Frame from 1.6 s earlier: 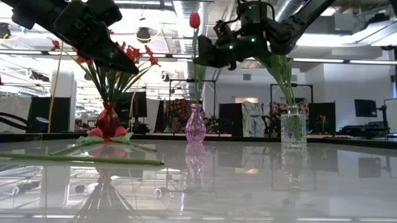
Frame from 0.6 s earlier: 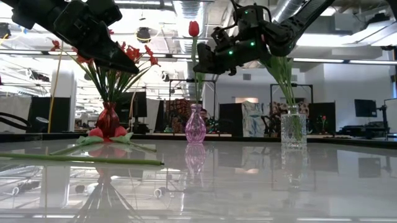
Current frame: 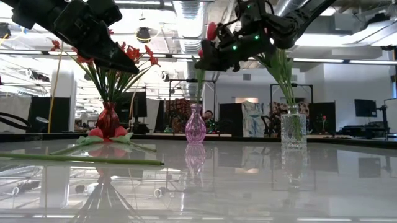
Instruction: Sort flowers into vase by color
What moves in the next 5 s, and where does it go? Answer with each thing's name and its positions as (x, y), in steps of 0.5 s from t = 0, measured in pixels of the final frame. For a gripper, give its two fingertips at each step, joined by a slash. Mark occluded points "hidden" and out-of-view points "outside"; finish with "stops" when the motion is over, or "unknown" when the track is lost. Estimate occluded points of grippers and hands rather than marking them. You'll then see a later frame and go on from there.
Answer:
red tulip: (127, 139) (127, 139) (127, 139) (127, 139) (127, 139) (127, 139) (127, 139) (127, 139) (127, 139) (140, 139) (159, 138)
robot's left gripper: (138, 72)/(134, 67) (137, 72)/(133, 66) (133, 77)/(129, 72) (133, 78)/(128, 72) (114, 98)/(109, 93) (88, 101)/(80, 96) (84, 99)/(76, 95) (93, 89)/(86, 86) stops
robot's right gripper: (196, 66)/(201, 68) (198, 77)/(207, 79) (213, 84)/(219, 85) (219, 78)/(224, 80) (235, 54)/(237, 60) (172, 64)/(178, 71) (137, 108)/(154, 113) (139, 110)/(158, 115) (125, 124)/(145, 129) (123, 145)/(140, 147) (139, 149)/(139, 149)

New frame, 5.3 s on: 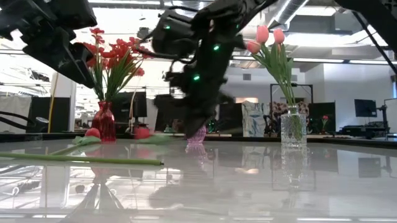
red tulip: (169, 138) (196, 94) (176, 33) (170, 22) (168, 18) (167, 15) (167, 15) (167, 15) (167, 15) (171, 22) (177, 30)
robot's left gripper: (92, 87)/(84, 84) (104, 23)/(87, 4) (127, 24)/(120, 5) (165, 13)/outside (163, 14)/outside (165, 19)/(164, 3) (166, 16)/(165, 11) (166, 10)/(166, 10) (166, 11)/(166, 11) (166, 15)/(166, 15) (175, 22)/(175, 22)
robot's right gripper: (184, 137)/(184, 137) (208, 97)/(208, 97) (182, 39)/(183, 40) (172, 22)/(172, 22) (171, 15)/(171, 15) (171, 15)/(171, 16) (171, 16)/(171, 16) (171, 16)/(172, 17) (170, 13)/(172, 24) (191, 26)/(196, 45) (209, 26)/(216, 43)

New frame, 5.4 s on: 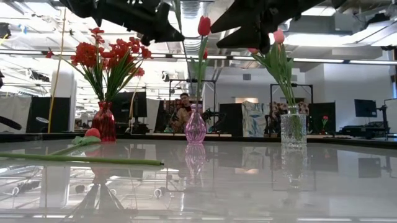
red tulip: (200, 68) (208, 71) (219, 76) (220, 76) (220, 76) (220, 76) (220, 76) (218, 74) (216, 74) (216, 74) (212, 73)
red tulip: (182, 36) (185, 41) (190, 46) (194, 48) (201, 52) (200, 53) (198, 60) (198, 58) (198, 59) (196, 63) (195, 69)
pink glass vase: (195, 126) (200, 126) (208, 126) (208, 126) (208, 126) (208, 126) (208, 126) (207, 126) (205, 126) (204, 126) (200, 126)
robot's left gripper: (184, 40)/(184, 40) (189, 49)/(189, 49) (190, 45)/(190, 45) (199, 39)/(199, 39) (203, 54)/(203, 54) (202, 55)/(202, 55) (199, 61)/(199, 61) (198, 58)/(198, 58) (198, 59)/(198, 59) (197, 60)/(197, 60) (194, 64)/(194, 64)
robot's right gripper: (211, 30)/(218, 46) (210, 32)/(217, 47) (210, 36)/(217, 50) (216, 37)/(223, 51) (232, 26)/(238, 39) (234, 35)/(240, 45) stops

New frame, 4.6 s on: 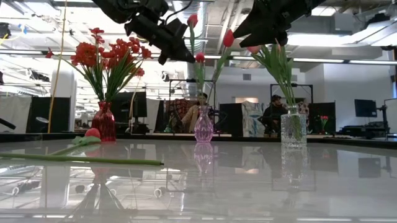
red tulip: (216, 74) (211, 72) (209, 71) stops
red tulip: (195, 64) (195, 71) (195, 79) (195, 87) stops
pink glass vase: (203, 126) (199, 126) (196, 126) stops
robot's left gripper: (195, 61)/(195, 61) (194, 67)/(194, 67) (195, 73)/(195, 73) (192, 75)/(195, 73) (180, 72)/(184, 68) (172, 15)/(171, 7) (105, 48)/(108, 40) (54, 93)/(56, 89) (91, 57)/(92, 52) (87, 34)/(86, 25) (80, 32)/(75, 22)
robot's right gripper: (234, 37)/(240, 46) (233, 36)/(240, 46) (233, 36)/(240, 45) (234, 37)/(240, 47) (234, 37)/(240, 47) (233, 34)/(239, 46) (220, 39)/(226, 55) (185, 39)/(194, 65) (108, 90)/(130, 104) (59, 130)/(89, 136) (73, 145)/(100, 148)

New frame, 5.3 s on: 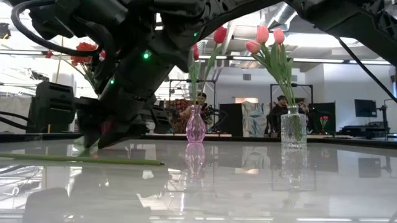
red tulip: (88, 144) (102, 138) (140, 144) (140, 144) (139, 145) (138, 145) (144, 132) (173, 63) (197, 7) (197, 3) (197, 1)
robot's left gripper: (71, 36)/(65, 26) (66, 35)/(59, 25) (83, 7)/outside (99, 7)/outside (104, 8)/outside (103, 7)/outside (102, 6)/outside outside (127, 3)/outside outside outside
robot's right gripper: (91, 164)/(106, 164) (111, 134)/(111, 134) (153, 45)/(154, 45) (134, 87)/(136, 88) (122, 138)/(140, 138) (125, 160)/(138, 159) (137, 140)/(137, 140) (192, 76)/(192, 76) outside outside outside

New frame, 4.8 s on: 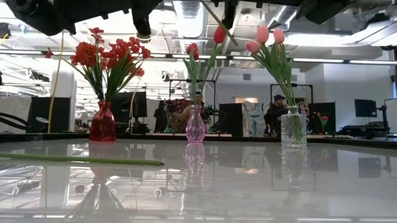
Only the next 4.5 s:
red tulip: (197, 1) (196, 1) (196, 1) (196, 1) (196, 1) (189, 1) (185, 5) (191, 32) (192, 40) (194, 49)
robot's left gripper: outside outside outside outside outside outside (189, 4)/(189, 4) (195, 32)/(195, 32) (195, 36)/(195, 36) (195, 40)/(195, 40)
robot's right gripper: outside outside outside outside outside outside (210, 3)/(215, 18) (212, 5)/(216, 20) (212, 11)/(217, 25) (212, 12)/(217, 26)

